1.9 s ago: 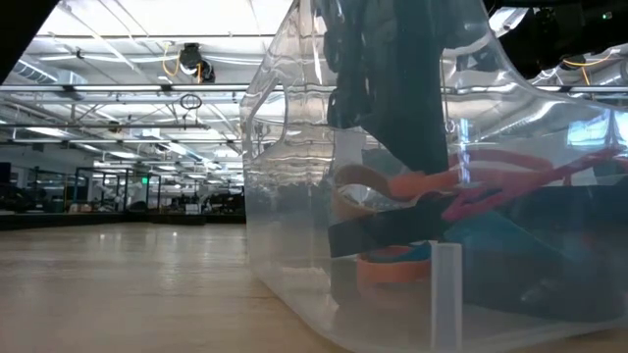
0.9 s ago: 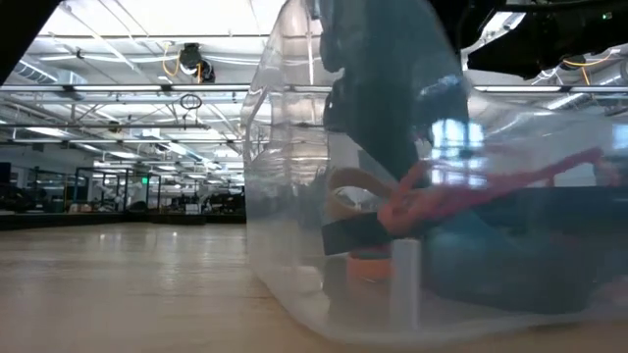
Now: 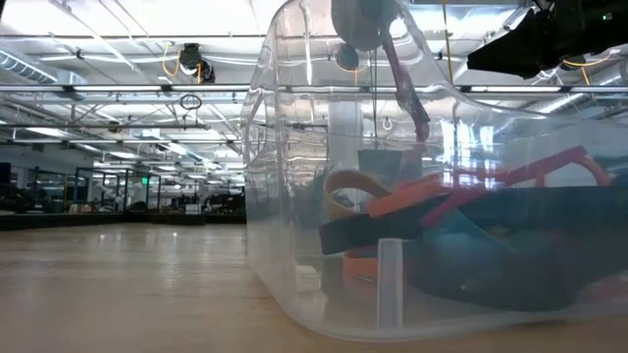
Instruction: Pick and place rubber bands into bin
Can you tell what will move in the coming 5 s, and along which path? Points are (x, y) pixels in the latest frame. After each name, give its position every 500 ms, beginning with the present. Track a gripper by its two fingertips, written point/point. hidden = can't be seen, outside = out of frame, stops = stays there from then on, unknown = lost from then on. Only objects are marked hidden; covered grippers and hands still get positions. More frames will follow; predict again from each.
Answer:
robot's left gripper: outside outside outside (306, 116)/(315, 114) (324, 183)/(334, 189) (326, 215)/(338, 223) (328, 220)/(340, 226) (334, 227)/(340, 229) (329, 247)/(330, 248) (334, 248)/(335, 248) (313, 192)/(313, 192)

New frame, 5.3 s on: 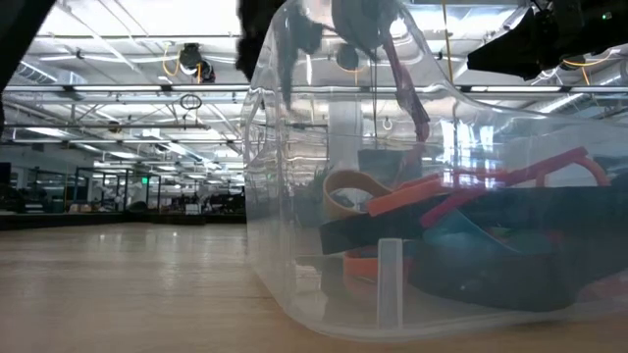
green rubber band: (286, 90) (265, 1) hidden hidden (503, 136) (498, 156) (496, 166) (496, 172) stops
robot's left gripper: (270, 114)/(270, 114) outside outside outside (449, 151)/(449, 150) (453, 151)/(456, 148) (443, 159)/(457, 145) outside outside (204, 45)/(215, 41) (212, 118)/(220, 116)

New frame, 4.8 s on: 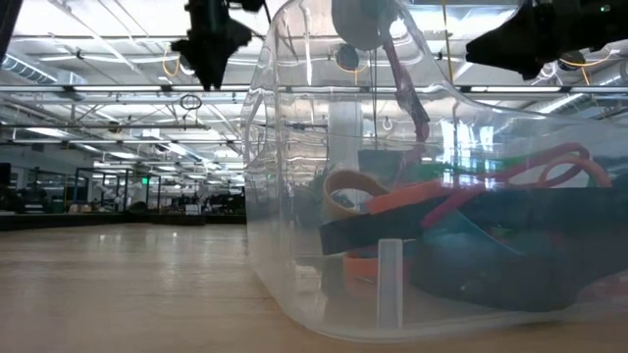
black rubber band: (182, 220) (182, 220) (182, 220) (182, 220) (182, 220) (185, 214) (208, 164) (201, 36) hidden hidden hidden
robot's left gripper: (207, 89)/(216, 88) (211, 163)/(219, 161) (201, 194)/(212, 194) (195, 218)/(207, 218) (193, 231)/(204, 232) (199, 232)/(199, 232) (221, 158)/(221, 157) outside outside outside outside

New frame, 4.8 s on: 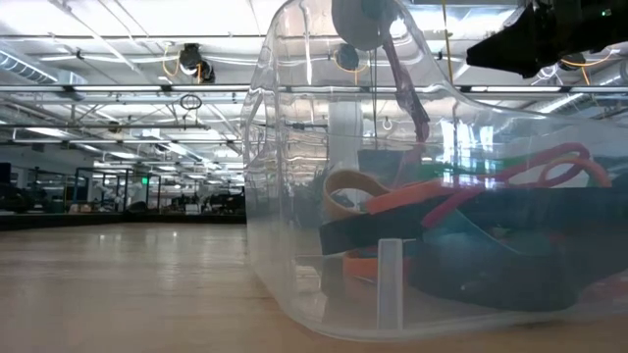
green rubber band: (496, 172) (496, 172) (496, 172) (496, 172) (496, 172) (496, 172) (504, 172) (515, 174) stops
black rubber band: hidden hidden (461, 24) (453, 55) (412, 96) (385, 140) (388, 175) (394, 199) stops
robot's left gripper: outside outside outside outside outside (404, 66)/(405, 64) (407, 183)/(410, 180) (440, 155)/(450, 142) outside outside outside
robot's right gripper: (471, 54)/(470, 61) (473, 66)/(473, 71) (475, 70)/(474, 76) (475, 70)/(474, 76) (475, 70)/(474, 76) (475, 70)/(474, 76) (475, 72)/(474, 78) (475, 72)/(474, 78) (476, 74)/(475, 79) (475, 62)/(474, 69) (487, 51)/(491, 57)

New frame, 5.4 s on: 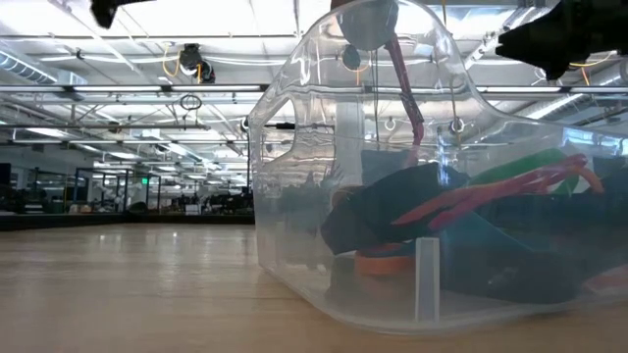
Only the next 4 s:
robot's left gripper: outside (136, 35)/(135, 31) (162, 80)/(160, 76) (164, 103)/(163, 100) stops
robot's right gripper: (500, 40)/(498, 50) (502, 53)/(500, 63) (492, 63)/(490, 74) (489, 83)/(488, 93) (488, 98)/(487, 107) (488, 91)/(486, 101) stops

